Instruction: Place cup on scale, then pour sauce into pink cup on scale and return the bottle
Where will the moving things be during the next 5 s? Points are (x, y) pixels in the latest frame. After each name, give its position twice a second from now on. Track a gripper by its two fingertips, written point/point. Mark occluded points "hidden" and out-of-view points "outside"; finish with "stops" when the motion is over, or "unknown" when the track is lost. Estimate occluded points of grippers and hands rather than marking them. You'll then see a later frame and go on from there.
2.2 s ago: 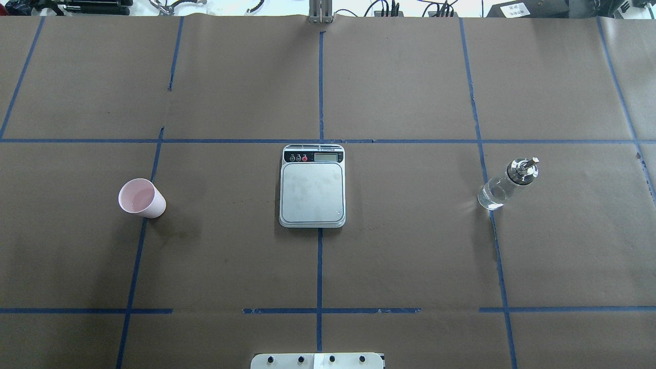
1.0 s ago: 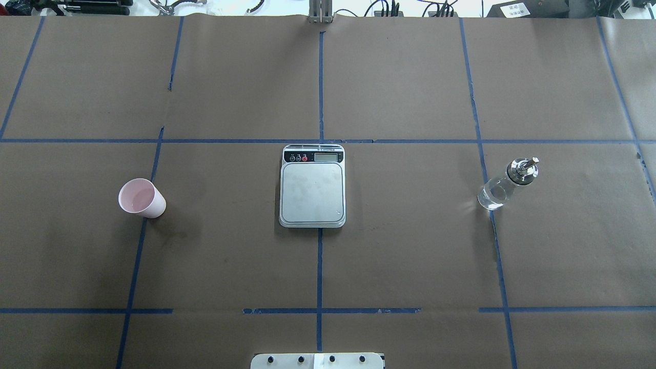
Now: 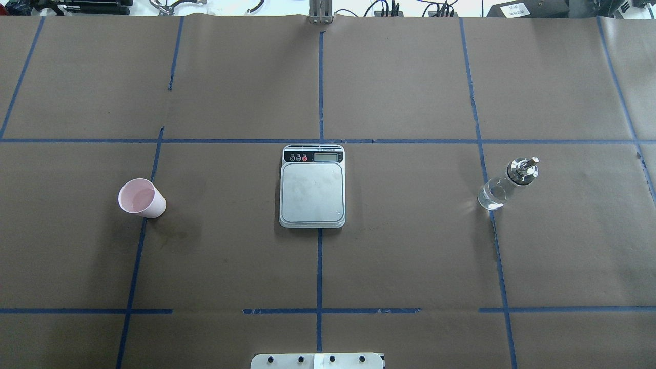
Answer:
pink cup: (142, 199) (142, 199) (142, 199) (142, 199) (142, 199) (142, 199) (143, 199) (146, 198) (201, 179) (282, 164) (309, 171)
robot's left gripper: outside (5, 112)/(35, 121) (62, 144)/(91, 151) (76, 165)/(106, 169) (102, 180)/(126, 178) (112, 193)/(132, 192) (117, 196)/(129, 195) (126, 197)/(127, 197) (172, 174)/(173, 174) (267, 159)/(268, 159) (293, 167)/(294, 167)

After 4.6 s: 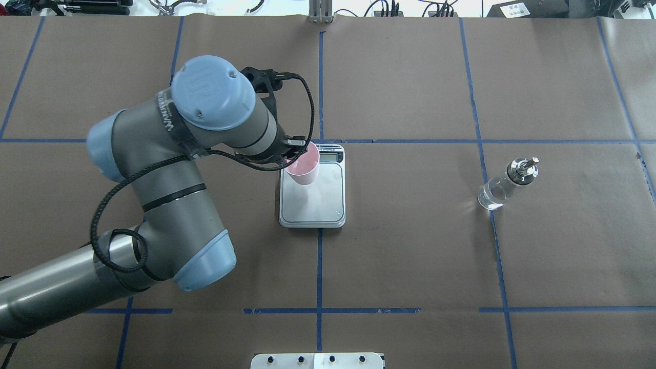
pink cup: (302, 163) (312, 173) (311, 181) stops
robot's left gripper: (281, 160)/(282, 160) (293, 169)/(294, 169) (291, 178)/(292, 178) (282, 179)/(299, 178) (214, 158)/(260, 164) (62, 101)/(111, 119) outside outside outside stops
robot's right gripper: outside outside outside outside outside outside (574, 150)/(617, 148) (543, 166)/(589, 163) (545, 183)/(589, 179) (519, 192)/(562, 188) (504, 192)/(546, 188)

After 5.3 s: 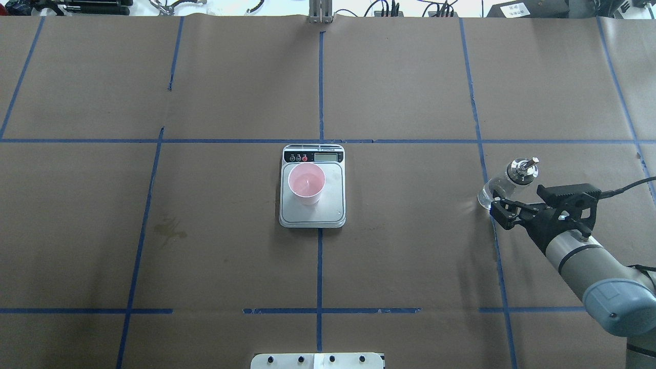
clear glass bottle with metal spout: (506, 184) (506, 184) (506, 184) (506, 184) (507, 183) (509, 181) (499, 167) (464, 137) (420, 117) (405, 125) (396, 142)
robot's right gripper: (495, 192)/(536, 188) (482, 194)/(521, 190) (481, 195)/(518, 191) (479, 195)/(516, 191) (481, 190)/(516, 187) (485, 184)/(511, 182) (477, 174)/(504, 171) (447, 144)/(476, 136) (411, 126)/(439, 114) (405, 136)/(429, 121) (402, 148)/(420, 132)

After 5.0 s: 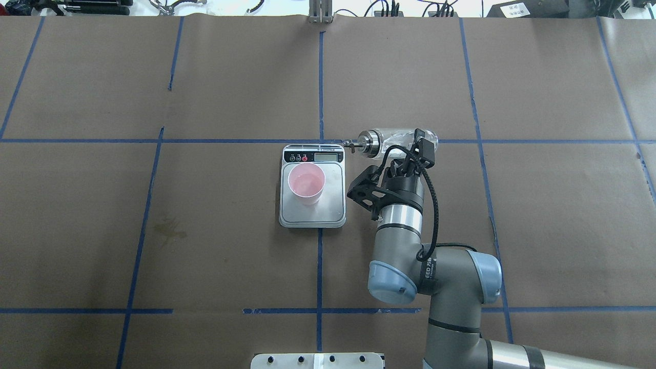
clear glass bottle with metal spout: (396, 144) (388, 148) (381, 152) (380, 149) (378, 147) (377, 145) stops
robot's right gripper: (401, 148)/(419, 132) (393, 152)/(407, 137) (393, 152)/(403, 138) (393, 146)/(400, 133) (393, 143)/(397, 130) (393, 141)/(394, 129) stops

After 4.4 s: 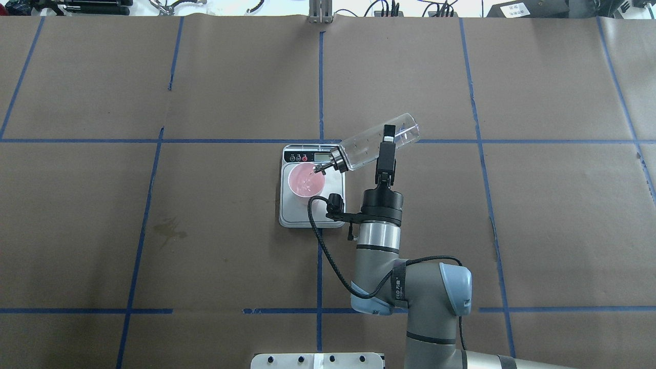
clear glass bottle with metal spout: (374, 142) (373, 142) (373, 141) (372, 140) (372, 138) (373, 136) (374, 133) (412, 119) (464, 115) (475, 137) (485, 159)
robot's right gripper: (389, 139)/(390, 126) (389, 138)/(390, 126) (389, 138)/(390, 126) (385, 138)/(392, 124) (372, 139)/(392, 125) (356, 140)/(384, 128) (358, 141)/(387, 131) (391, 129)/(419, 122) (445, 130)/(472, 130) (476, 145)/(504, 147) (469, 169)/(496, 169)

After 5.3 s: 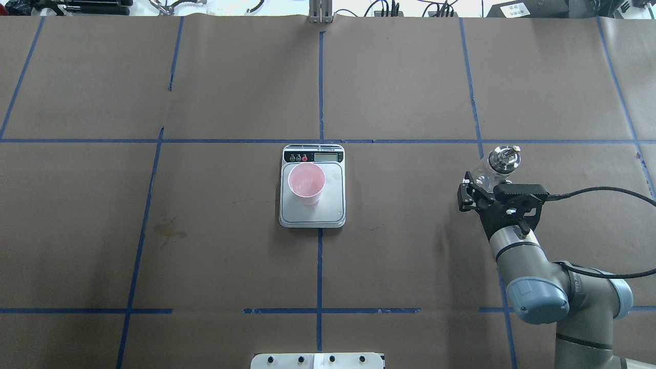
robot's right gripper: (468, 174)/(495, 174) (467, 175)/(494, 175) (466, 176)/(494, 176) (462, 178)/(500, 178) (462, 178)/(501, 179) (463, 188)/(503, 188) (481, 201)/(521, 200) (519, 204)/(560, 202) (550, 170)/(594, 166) (602, 133)/(649, 127) outside

